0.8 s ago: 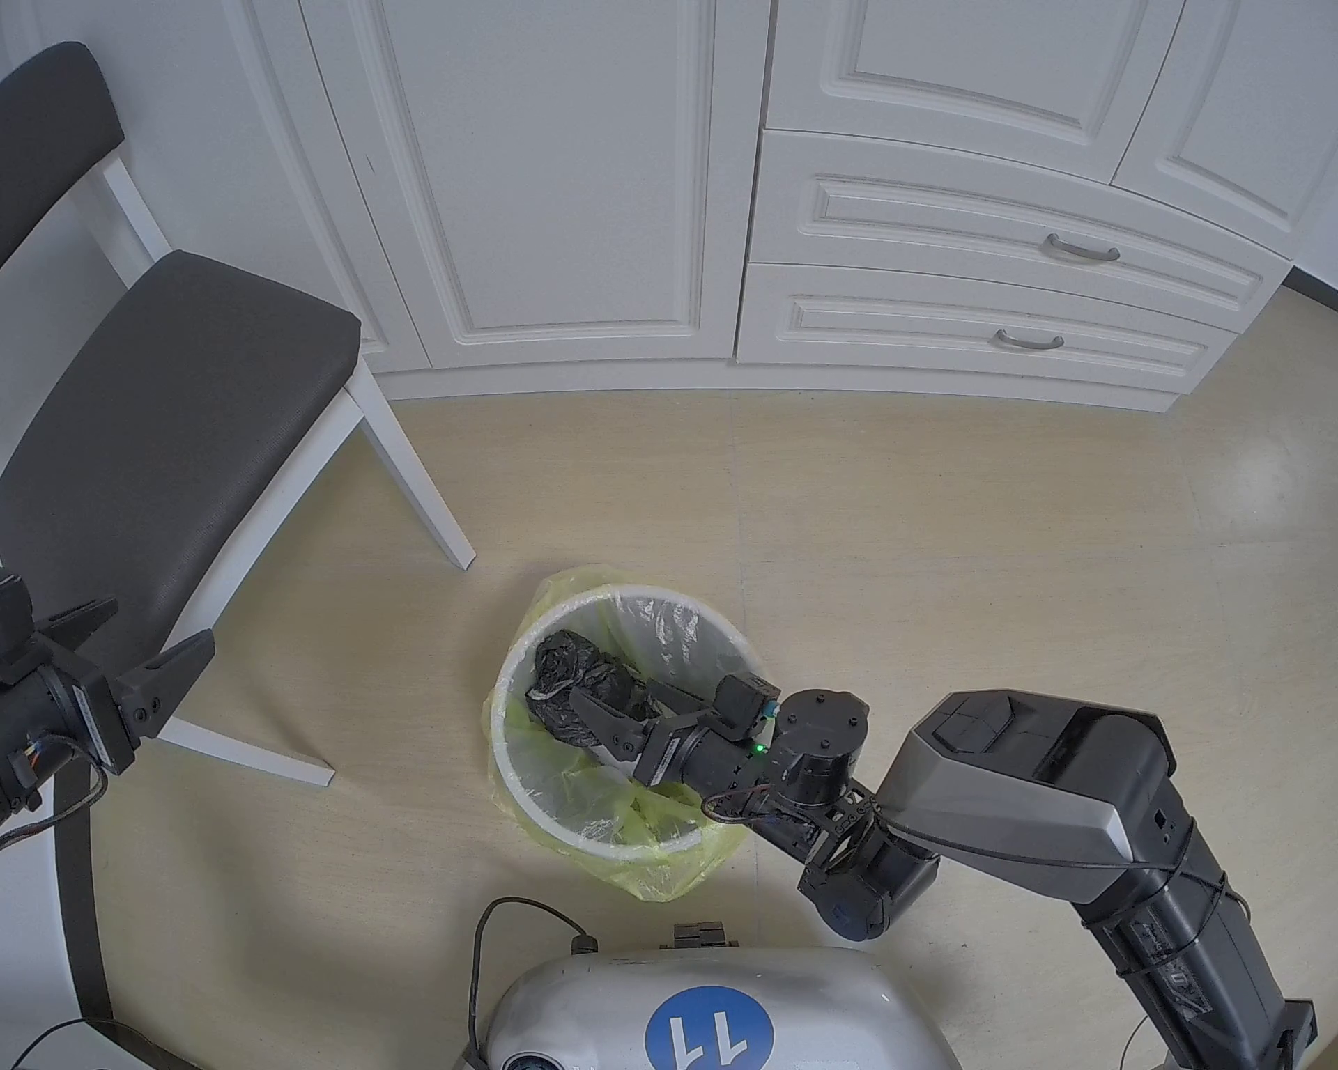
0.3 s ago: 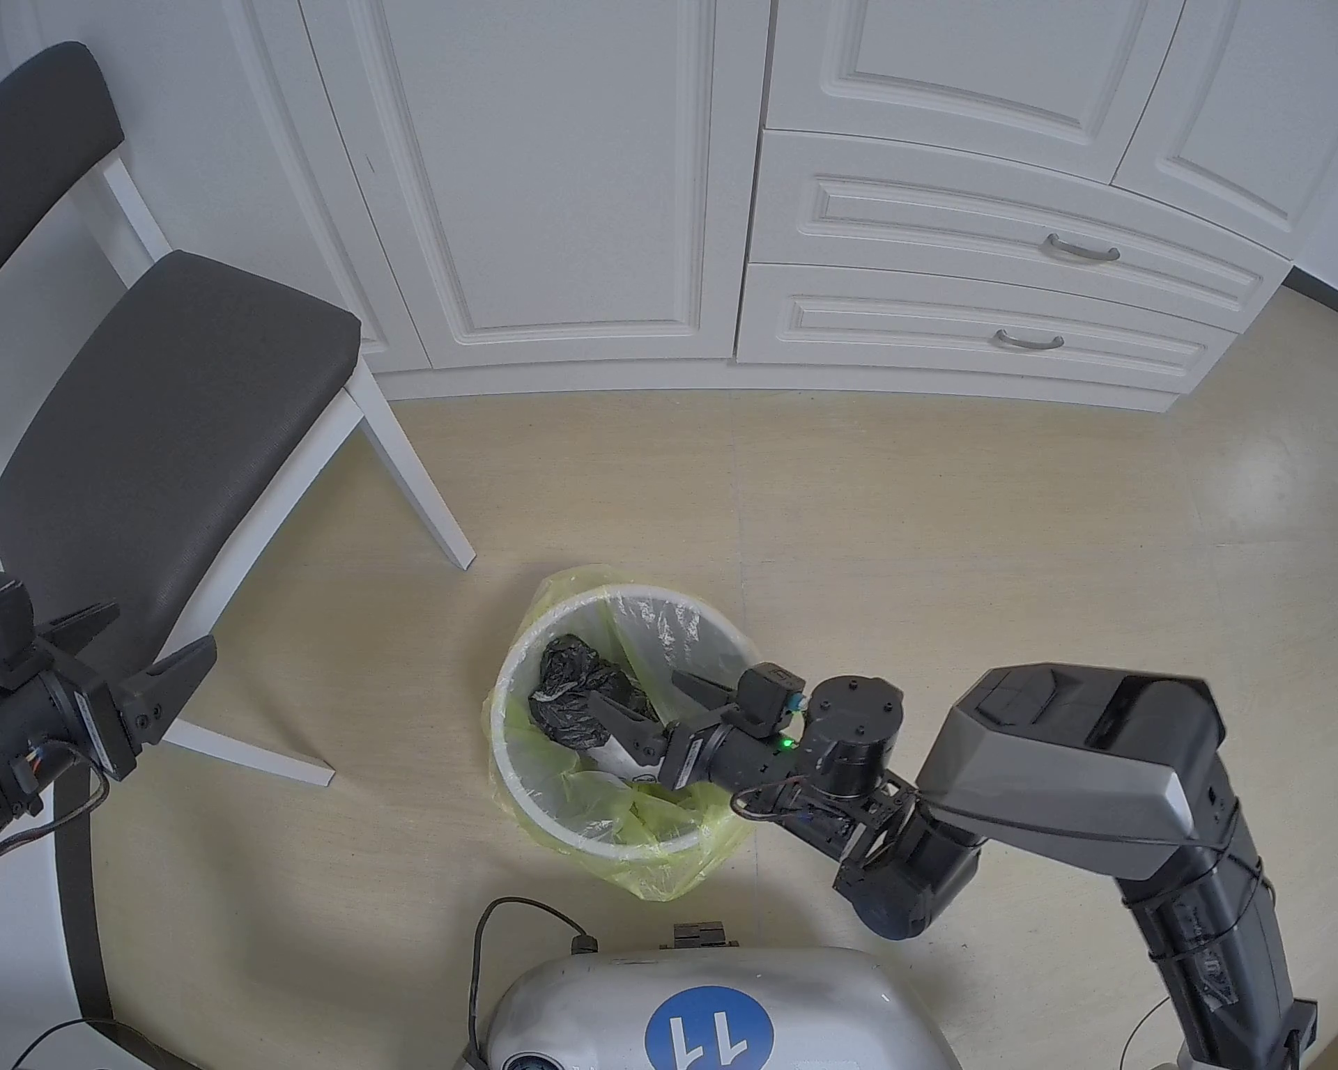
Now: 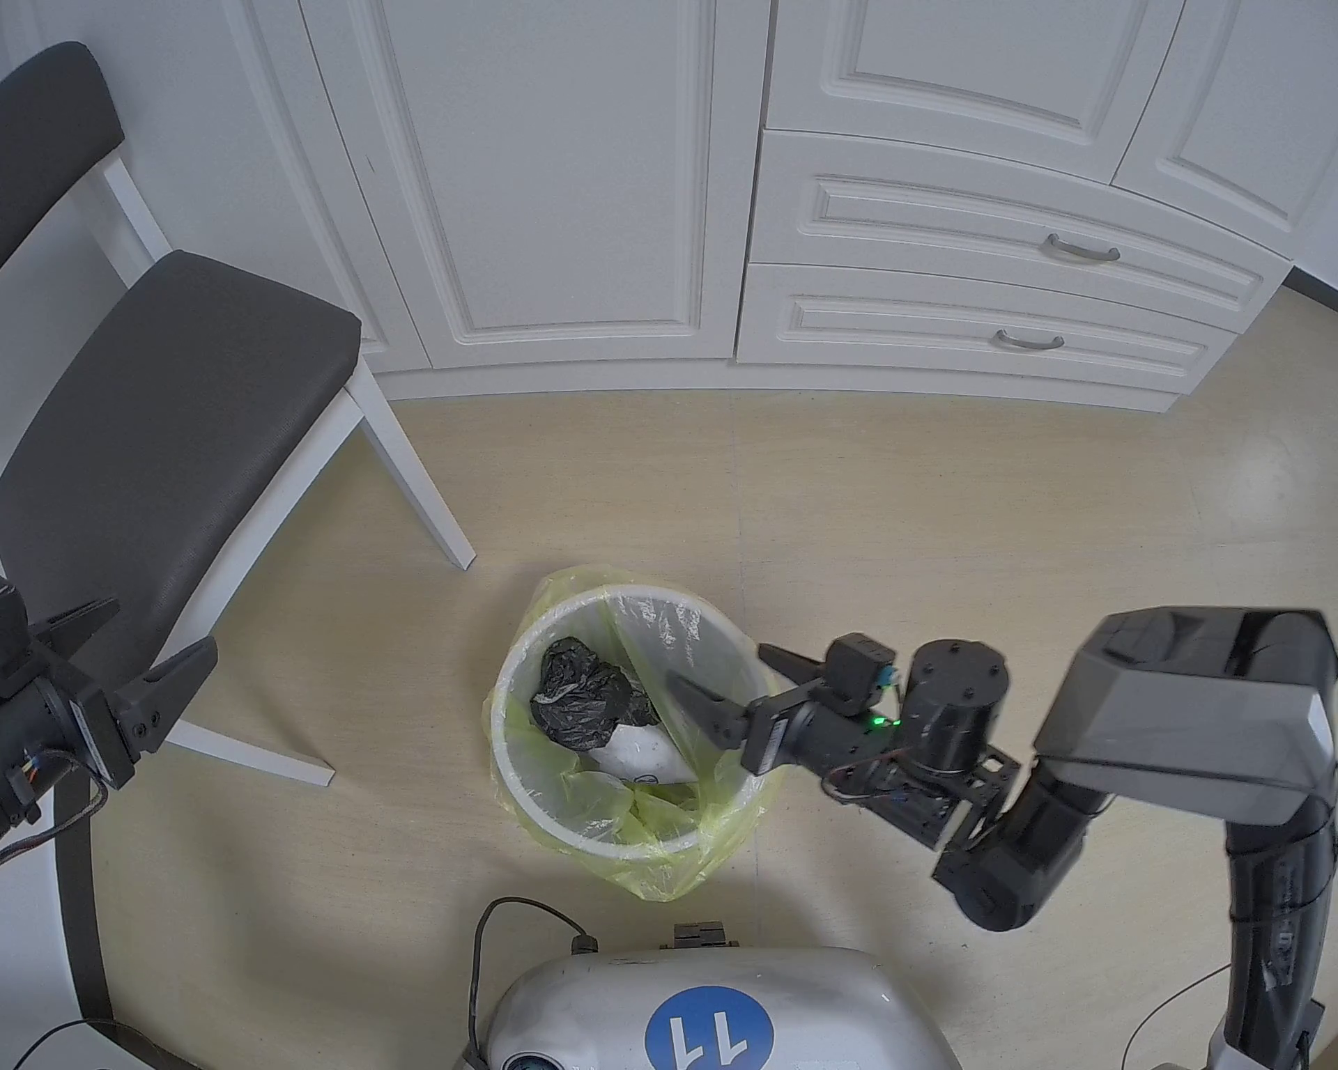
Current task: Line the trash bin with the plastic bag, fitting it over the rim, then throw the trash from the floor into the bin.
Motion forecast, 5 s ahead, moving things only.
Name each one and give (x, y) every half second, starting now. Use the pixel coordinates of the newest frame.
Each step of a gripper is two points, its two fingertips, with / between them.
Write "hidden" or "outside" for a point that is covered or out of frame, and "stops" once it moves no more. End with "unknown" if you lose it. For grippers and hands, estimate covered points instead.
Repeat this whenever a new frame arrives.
robot's left gripper: (116, 607)/(209, 648) (61, 554)/(144, 589) outside outside outside outside outside outside/(57, 885) (57, 899)/(153, 946) stops
robot's right gripper: (671, 679)/(758, 652) (995, 551)/(1078, 549) (1253, 476)/(1308, 505) outside outside outside outside outside (1324, 837)/outside (1258, 897)/(1324, 852) (1260, 895)/(1327, 852)

